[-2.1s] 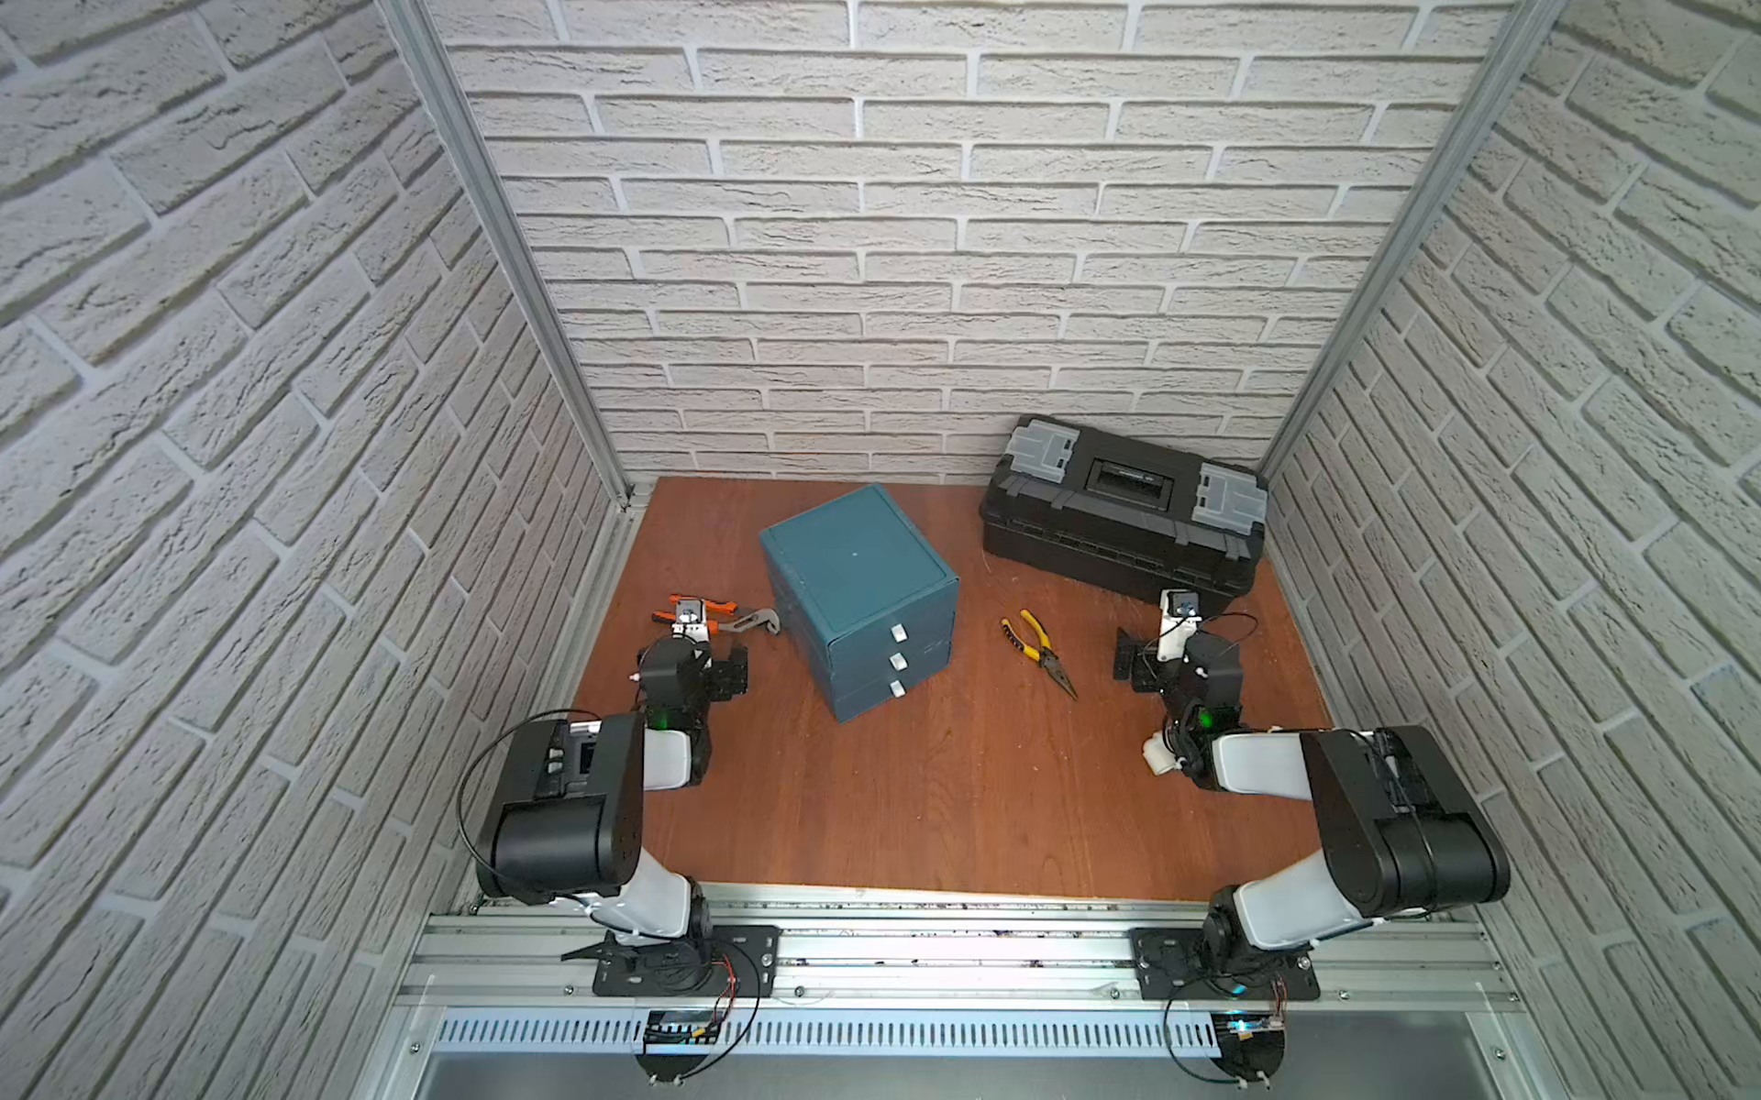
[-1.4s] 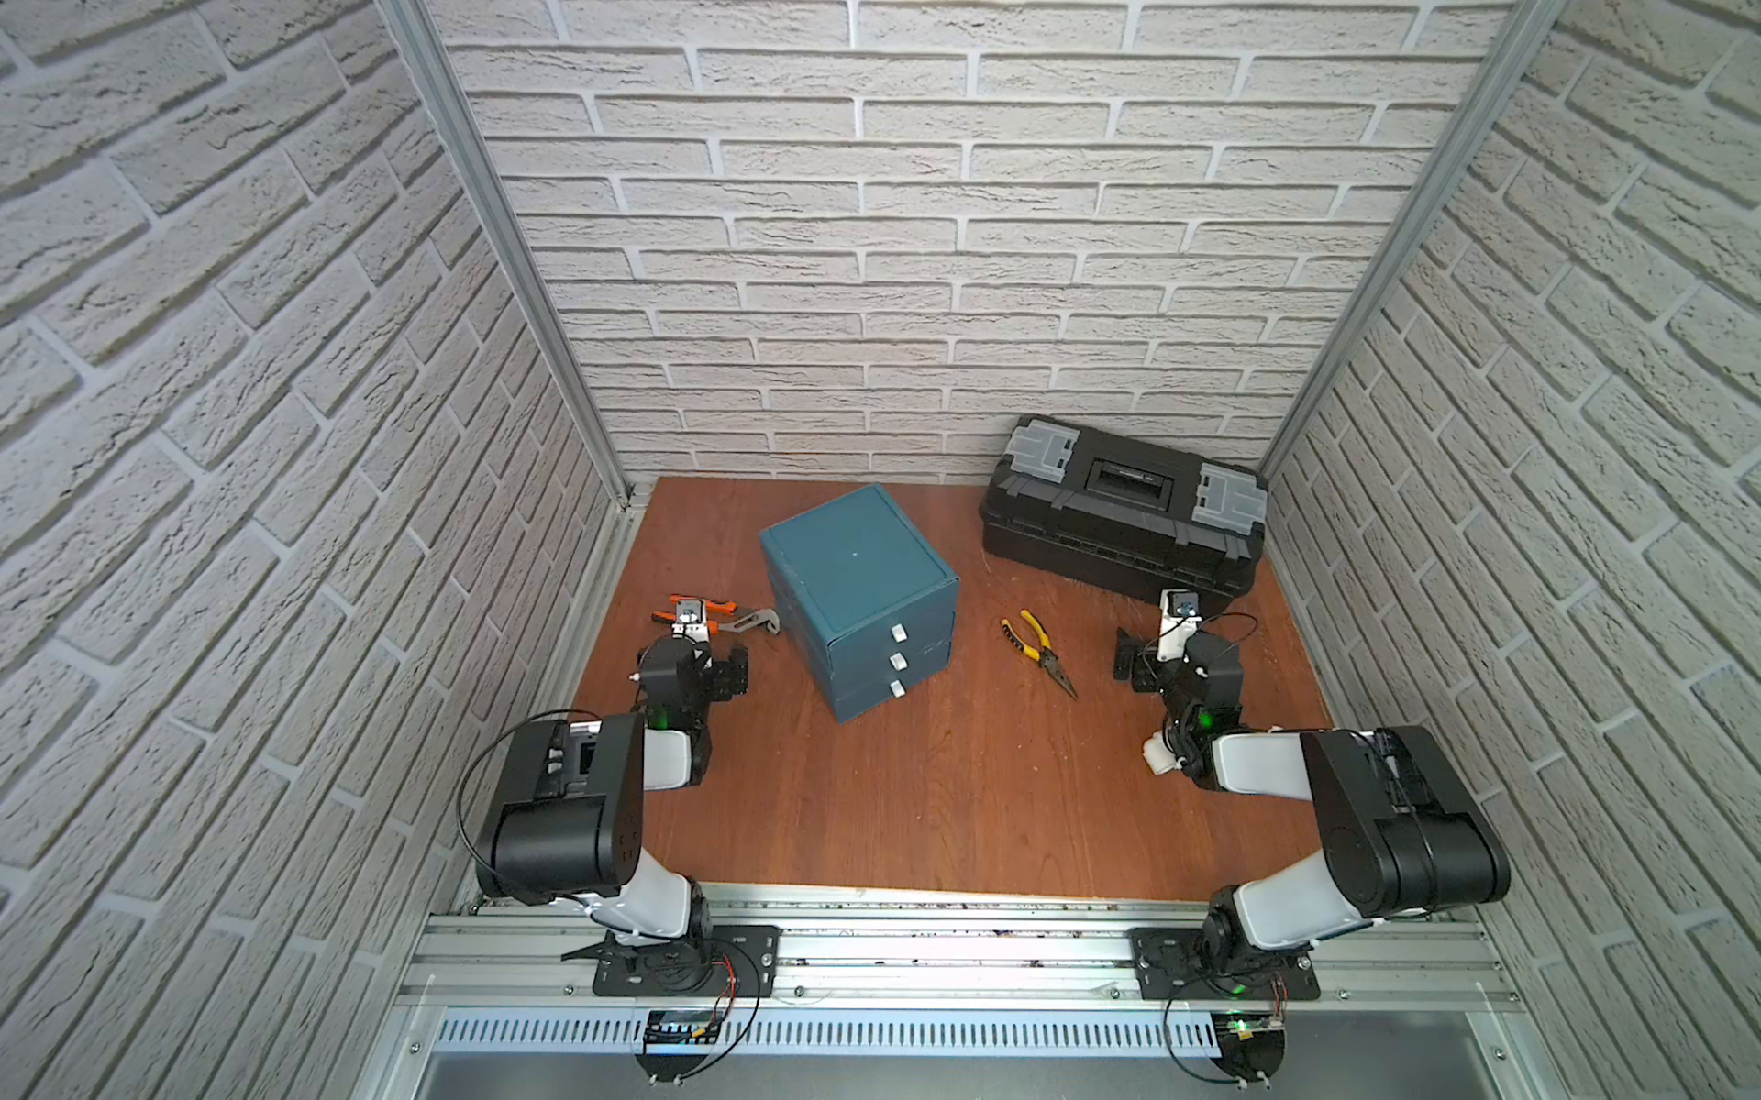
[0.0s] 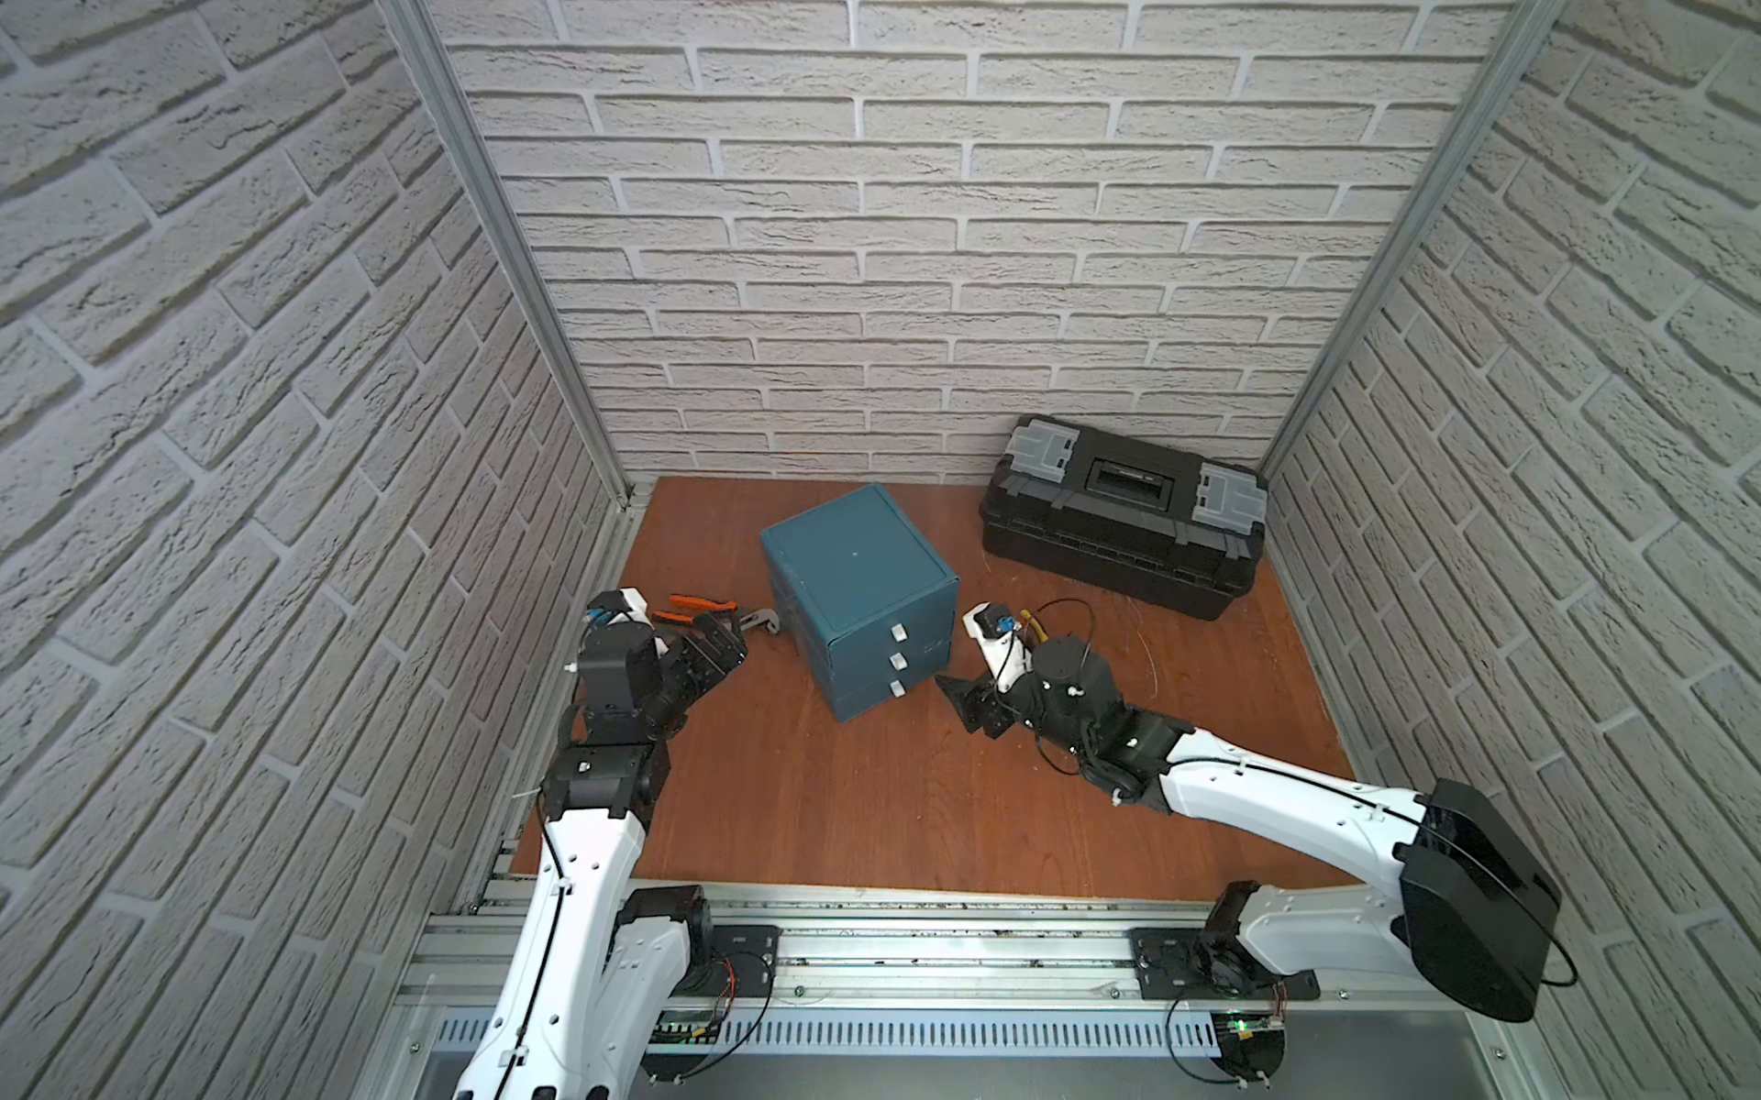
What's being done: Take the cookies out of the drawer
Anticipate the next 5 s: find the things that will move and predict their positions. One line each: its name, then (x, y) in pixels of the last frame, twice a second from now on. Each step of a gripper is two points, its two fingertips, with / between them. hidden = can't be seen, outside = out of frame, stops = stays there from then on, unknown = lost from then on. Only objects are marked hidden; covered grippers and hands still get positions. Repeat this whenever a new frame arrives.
teal top drawer: (894, 624) (894, 624) (894, 624) (894, 624) (897, 624) (903, 624) (922, 638) (938, 652) stops
robot's left gripper: (686, 655)/(736, 614) (758, 636)/(794, 598) (778, 626)/(806, 590) (787, 622)/(811, 589) (803, 616)/(823, 589) (810, 617)/(829, 591) stops
robot's right gripper: (936, 679)/(977, 647) (888, 665)/(925, 637) (884, 643)/(912, 624) (888, 634)/(906, 623) (894, 628)/(896, 626) (908, 640)/(910, 638) (944, 670)/(946, 668) (970, 694)/(972, 692) (974, 705)/(983, 698) (988, 693)/(1018, 663) (909, 655)/(937, 630)

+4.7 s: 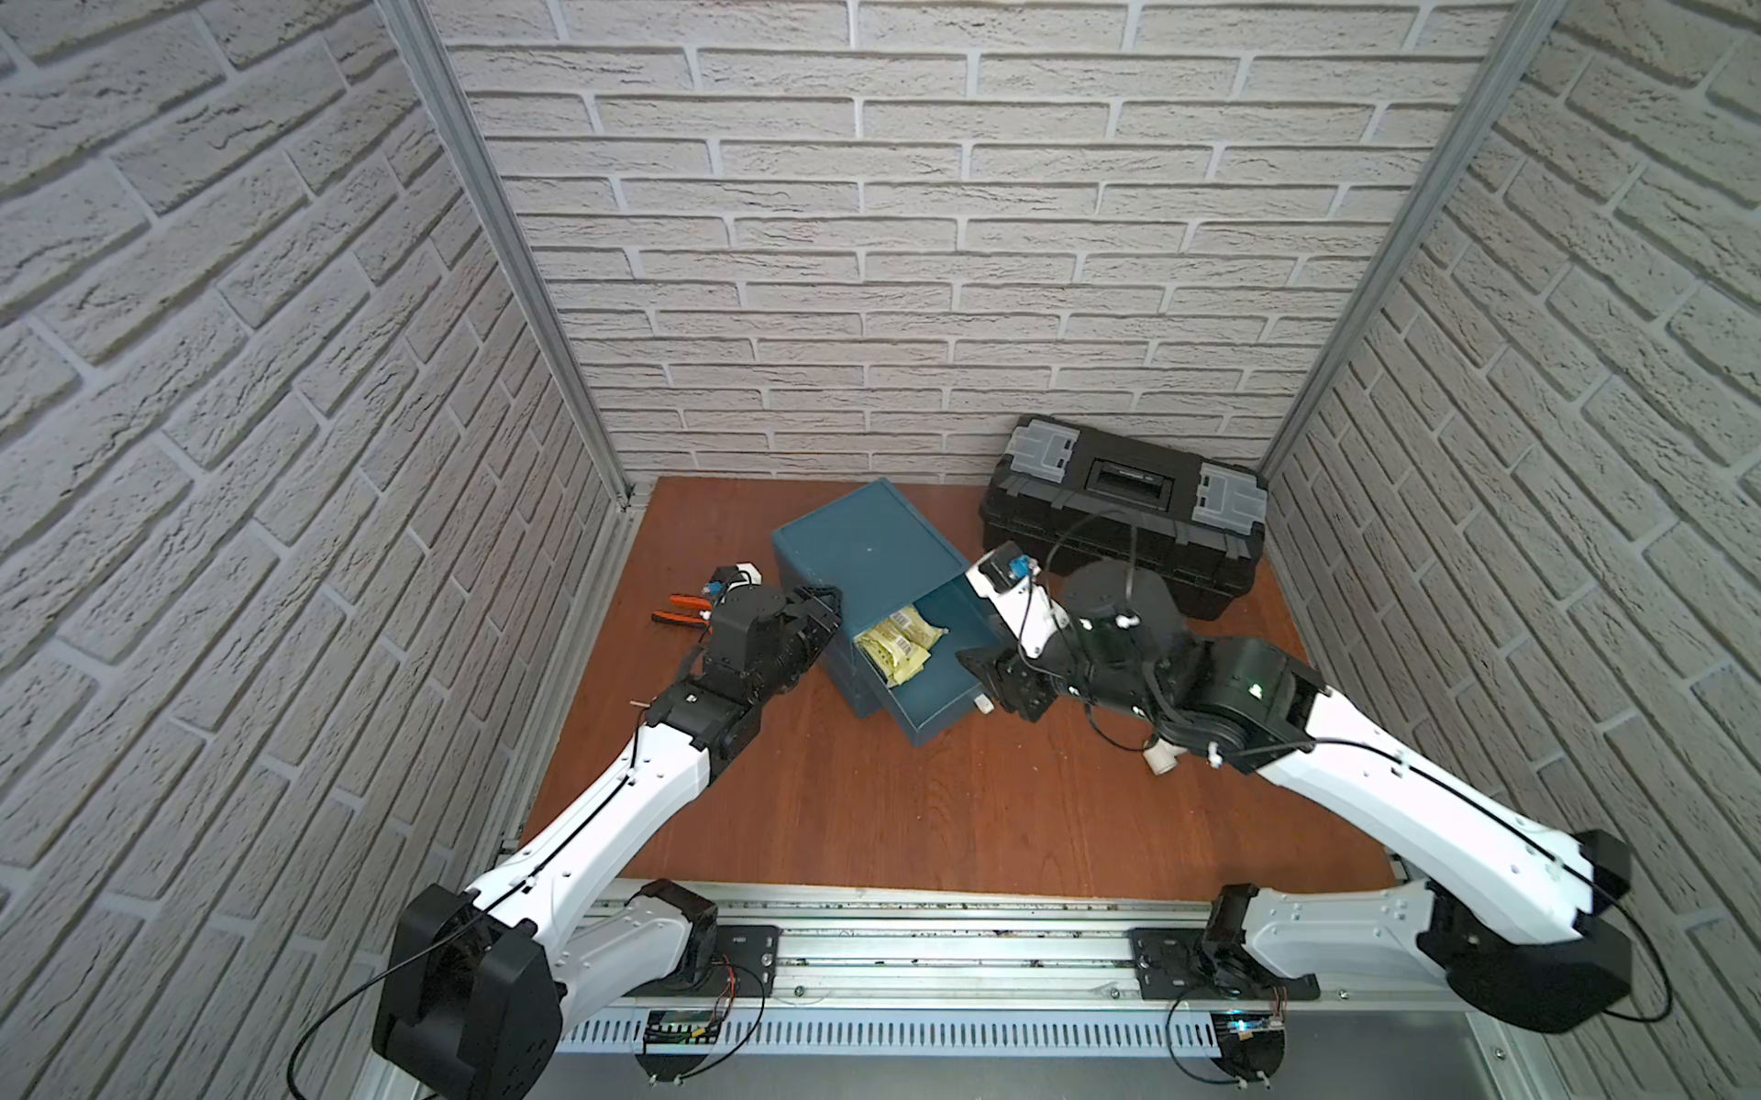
yellow cookie packet: (897, 643) (897, 643) (897, 643) (897, 643) (897, 643) (923, 649) (989, 662) (1055, 676) (1072, 752) (1069, 778) (1068, 778)
robot's right gripper: (958, 656)/(988, 625) (898, 662)/(927, 635) (887, 657)/(919, 631) (874, 658)/(903, 635) (878, 650)/(893, 639) (889, 650)/(903, 640) (924, 646)/(940, 638) (1052, 688)/(1069, 683) (1074, 769)/(1091, 767) (1057, 780)/(1074, 778) (1052, 775)/(1090, 772)

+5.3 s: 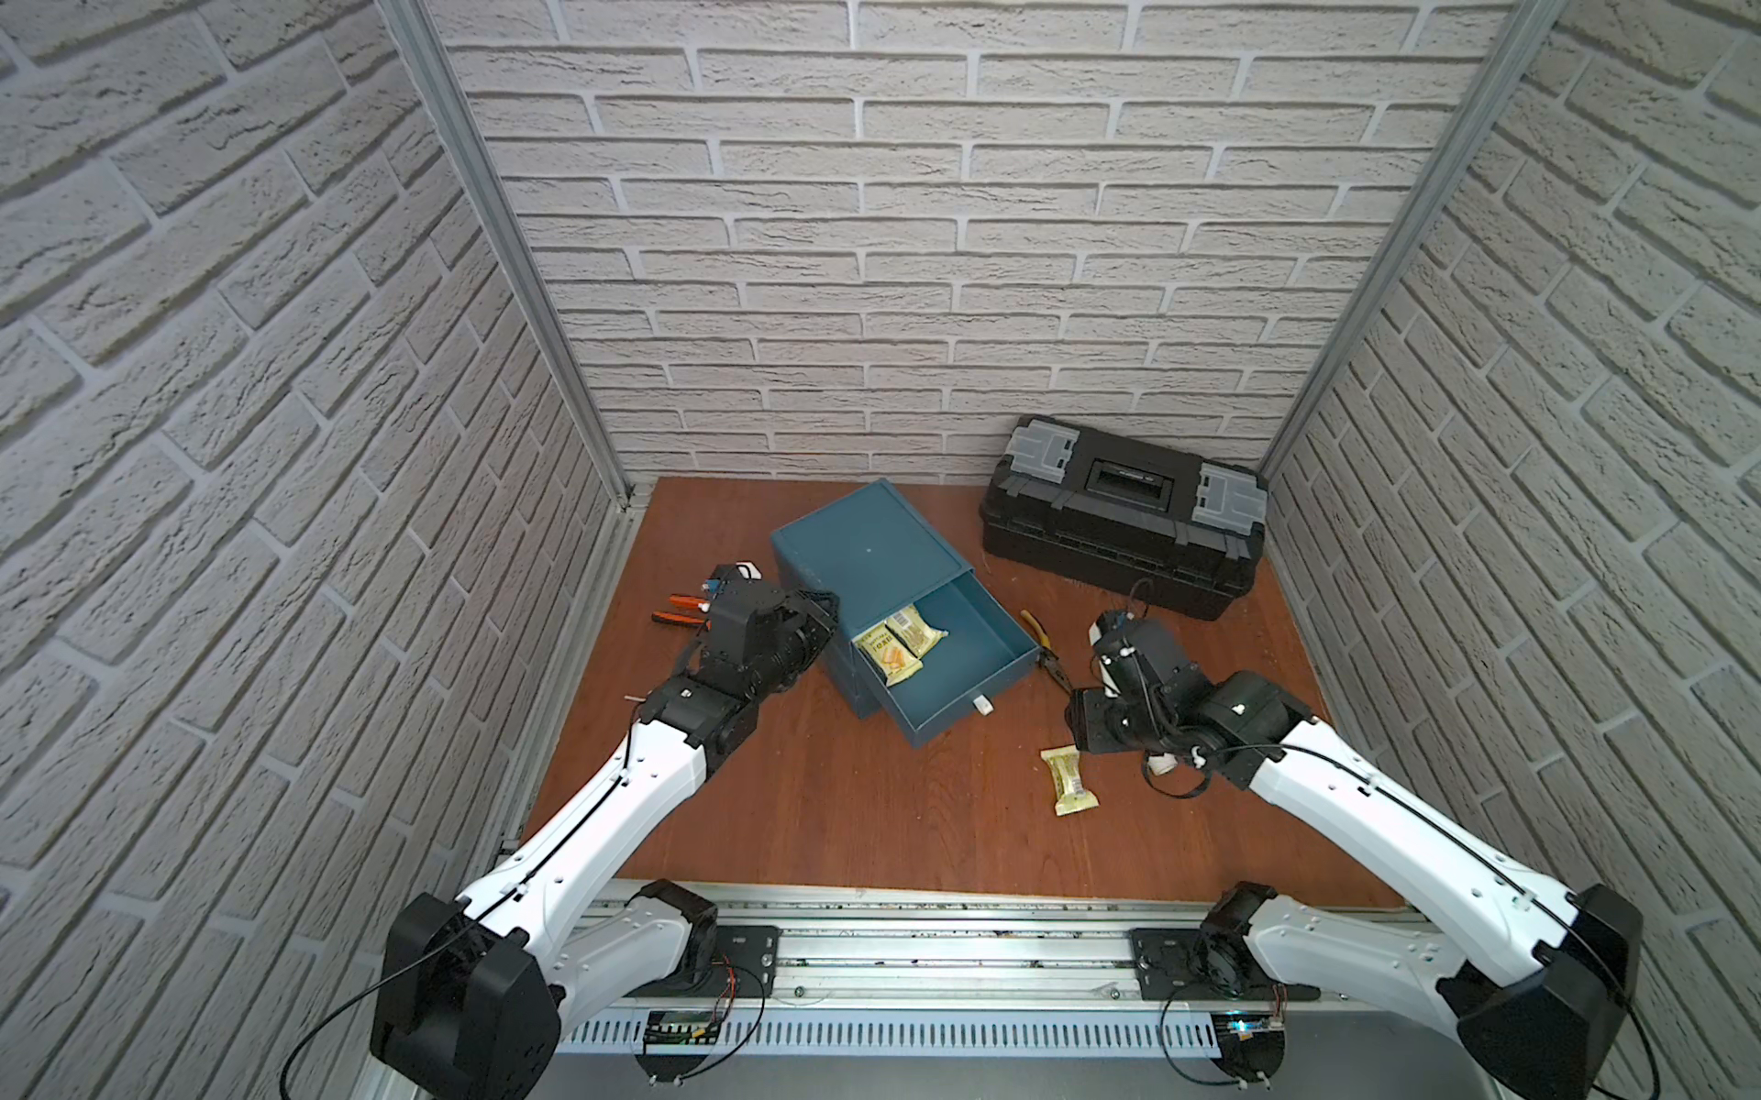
yellow cookie packet: (916, 630) (916, 630) (916, 630) (916, 630) (916, 630) (916, 630) (916, 630) (917, 629) (925, 621) (996, 626) (1093, 677)
robot's right gripper: (1068, 714)/(1109, 712) (954, 643)/(992, 621) (904, 647)/(939, 622) (899, 638)/(929, 617) (900, 637)/(927, 616) (904, 642)/(929, 624) (906, 640)/(934, 621) (908, 638)/(930, 624) (923, 635)/(943, 622) (991, 633)/(1012, 622) (1100, 703)/(1121, 698)

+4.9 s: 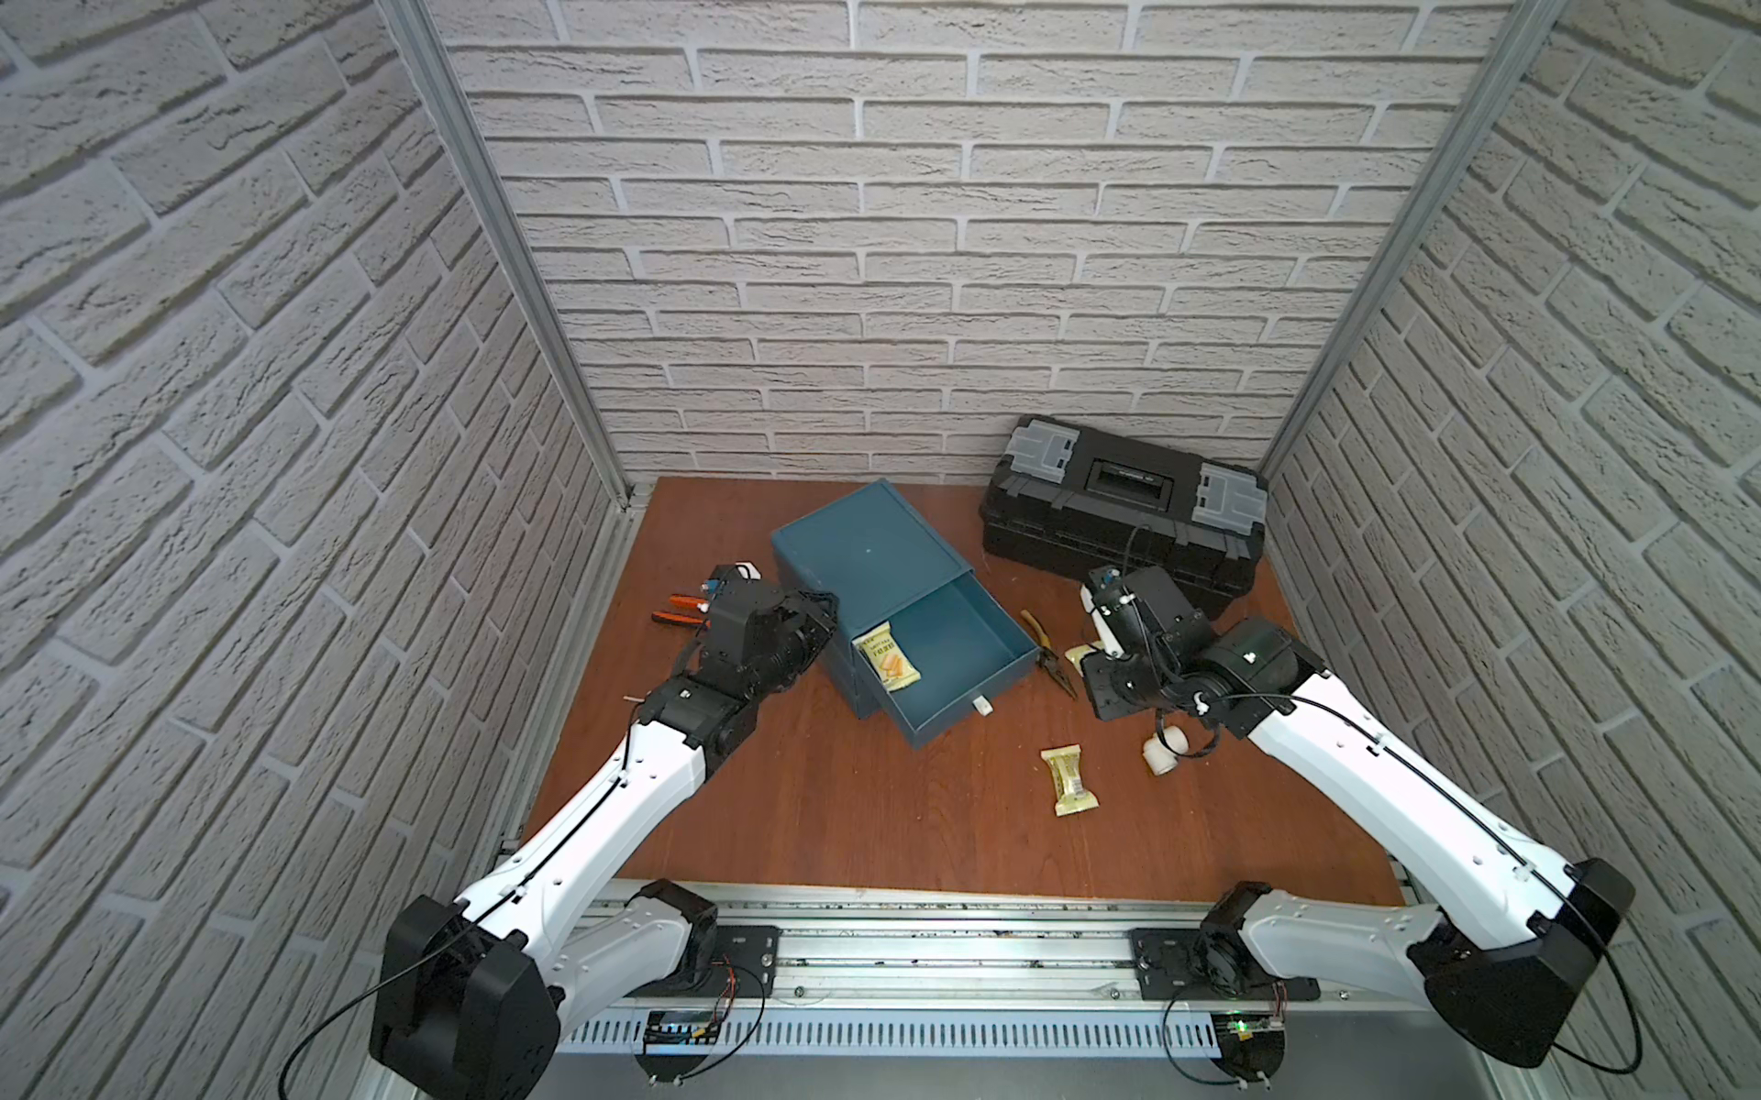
yellow cookie packet: (1090, 663) (1106, 734) (1101, 762) stops
yellow cookie packet: (886, 657) (886, 657) (886, 657) (886, 657) (886, 657) (886, 657) (886, 657) (897, 649) (913, 636) stops
robot's right gripper: (1089, 680)/(1110, 674) (1096, 753)/(1116, 750) (1089, 755)/(1109, 753) (1088, 763)/(1121, 760) (1060, 659)/(1097, 654) (913, 662)/(950, 644) (878, 671)/(914, 652) (900, 658)/(925, 646) (907, 652)/(947, 631) (902, 656)/(942, 638) (903, 653)/(934, 639)

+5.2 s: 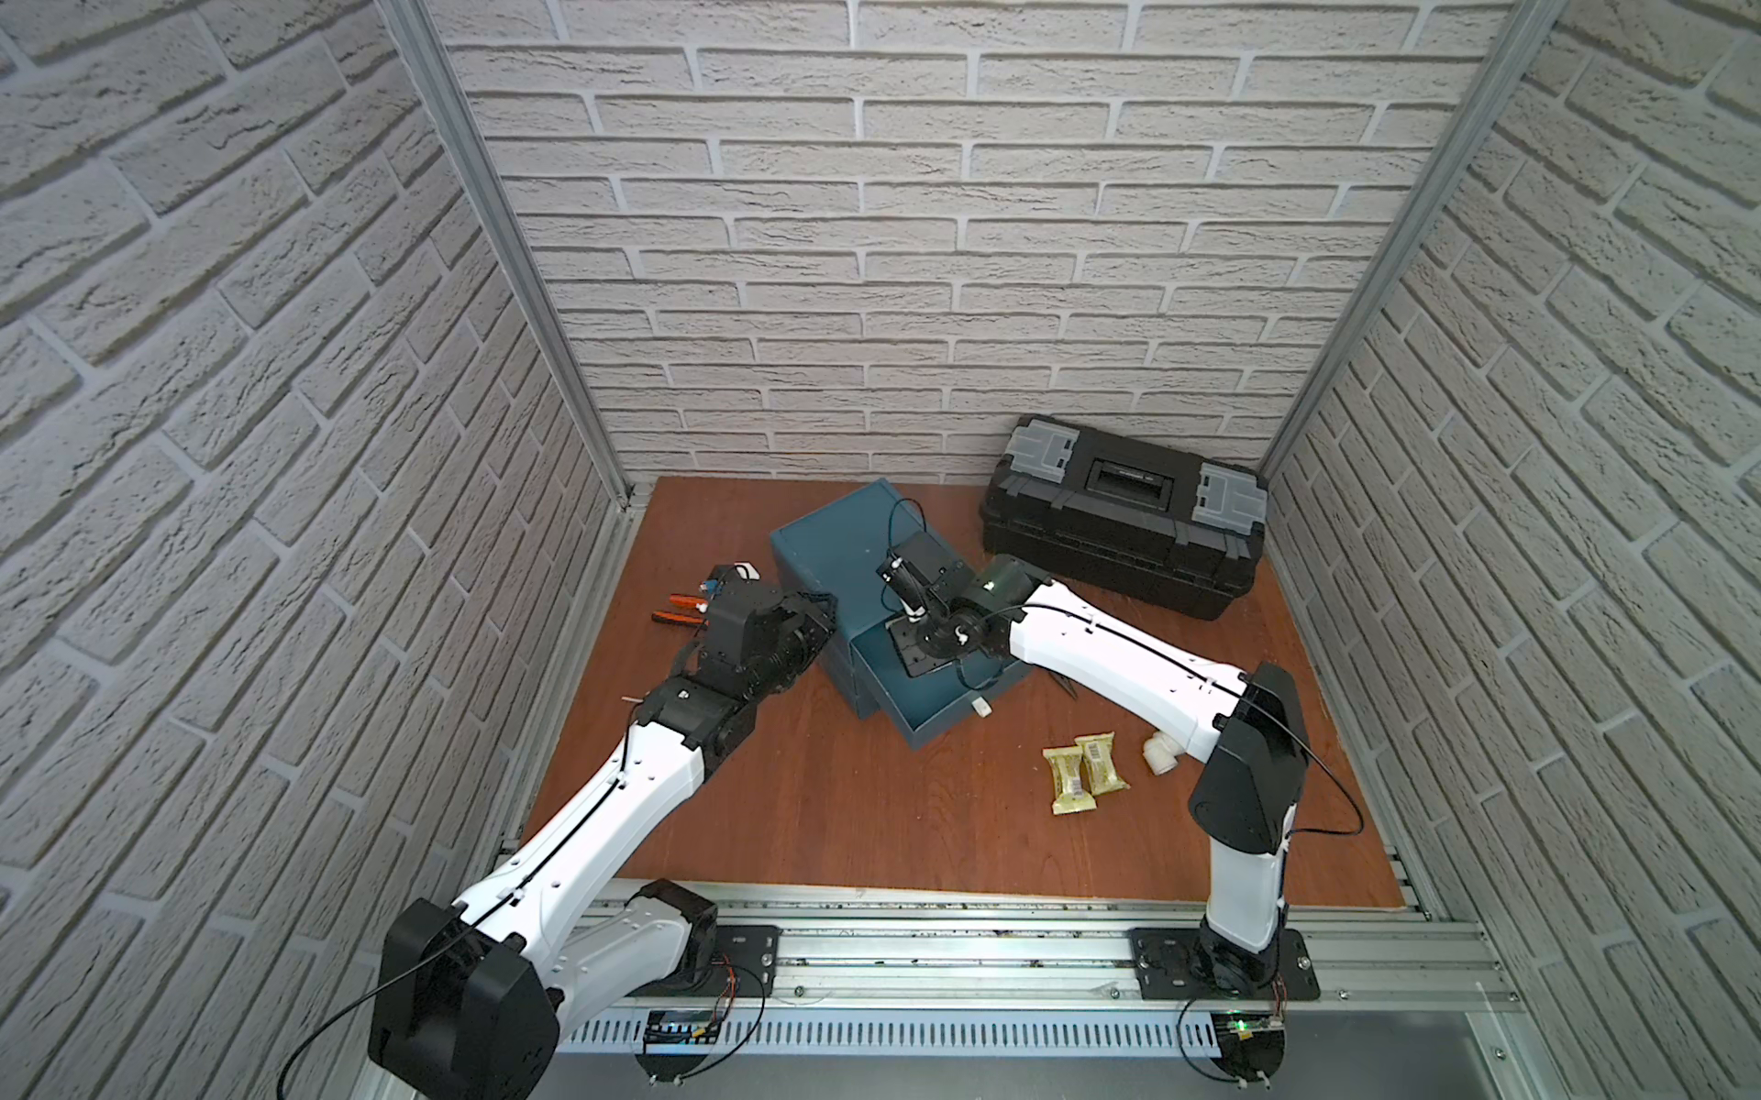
teal top drawer: (941, 654) (941, 654) (941, 654) (941, 654) (941, 654) (941, 654) (941, 654) (941, 654) (938, 653) (926, 640) (916, 629)
yellow cookie packet: (914, 635) (914, 635) (965, 624) (1031, 712) (1029, 772) (1018, 791) stops
robot's right gripper: (905, 651)/(931, 640) (910, 650)/(934, 640) (950, 639)/(975, 628) (1056, 731)/(1084, 723) (1029, 800)/(1054, 794) (1007, 801)/(1032, 796) (997, 792)/(1042, 784) (994, 768)/(1034, 740) (960, 722)/(997, 696) (930, 685)/(962, 663) (899, 650)/(931, 632)

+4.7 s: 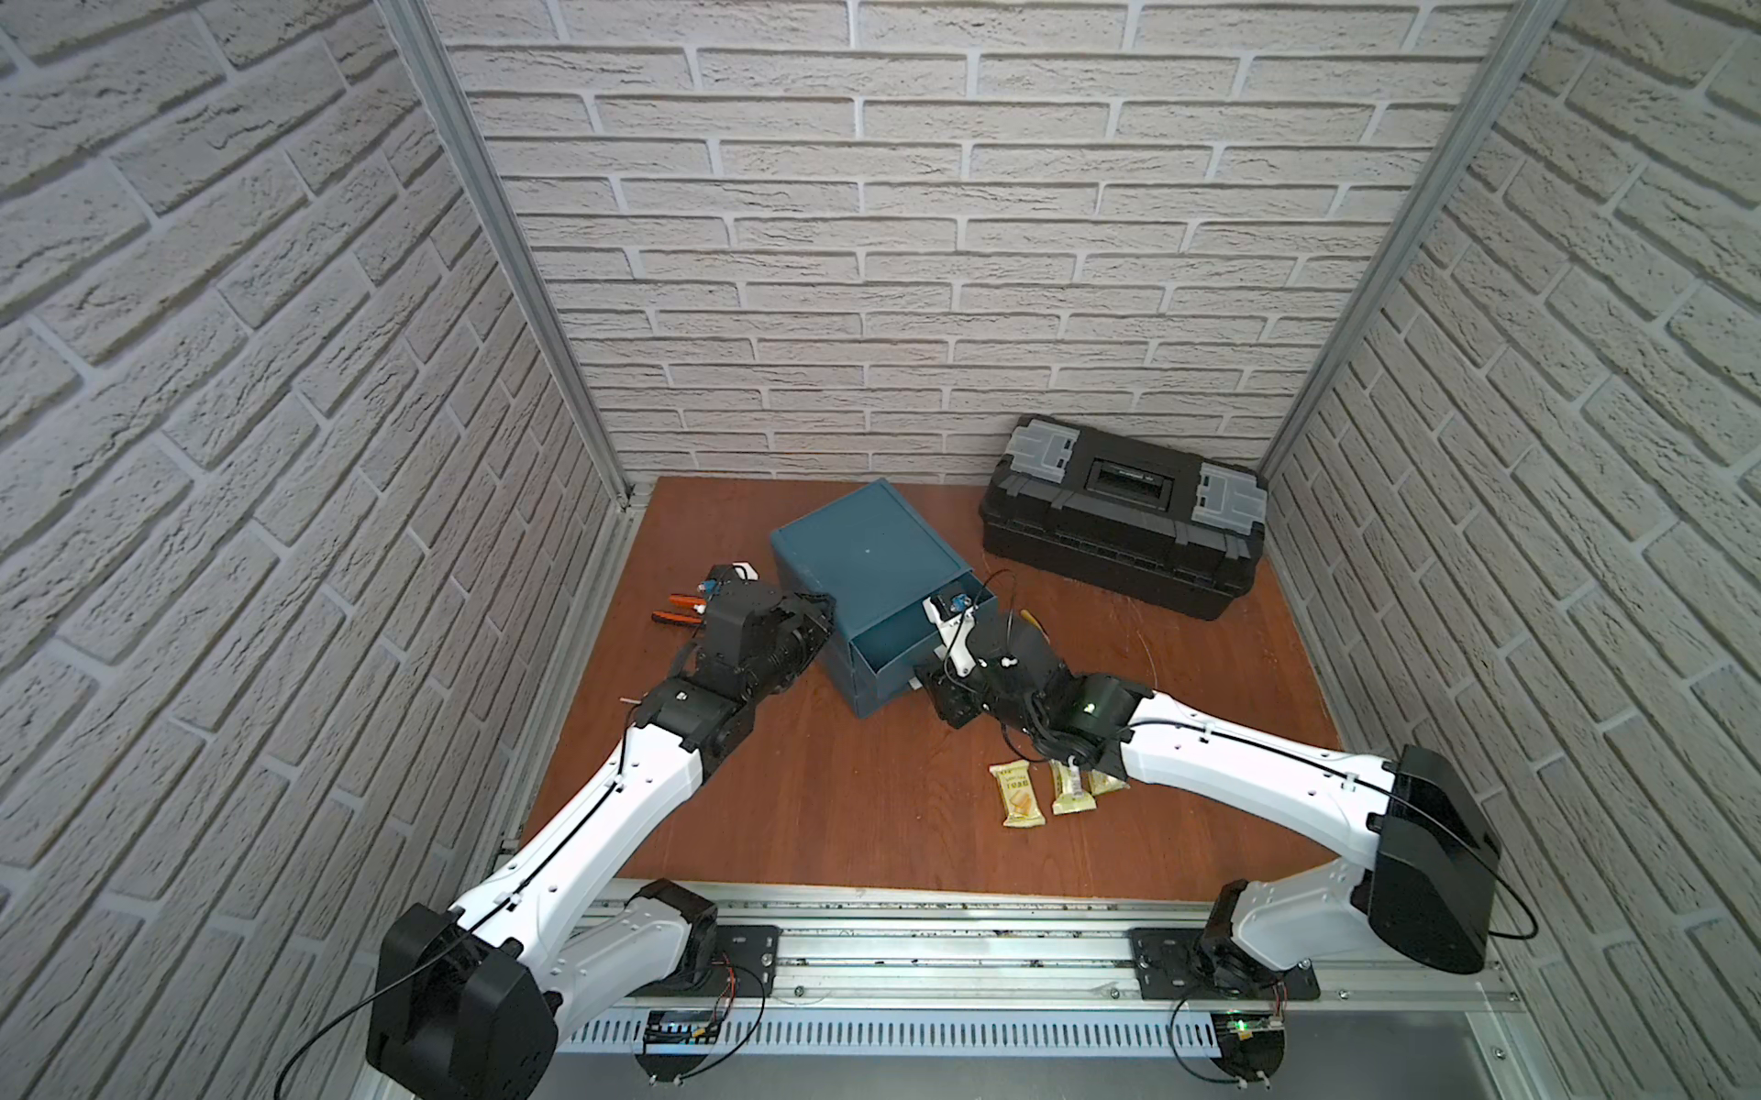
teal middle drawer: (908, 652) (908, 652) (908, 652) (908, 652) (908, 652) (908, 652) (911, 654) (922, 665) (934, 678) stops
robot's right gripper: (916, 668)/(948, 648) (891, 641)/(923, 624) (885, 645)/(924, 624) (925, 696)/(960, 675) (903, 668)/(933, 650) (907, 659)/(922, 650) (912, 665)/(916, 663) (932, 686)/(935, 684) (956, 721)/(958, 719) (968, 742)/(970, 740) (967, 748)/(1000, 719)

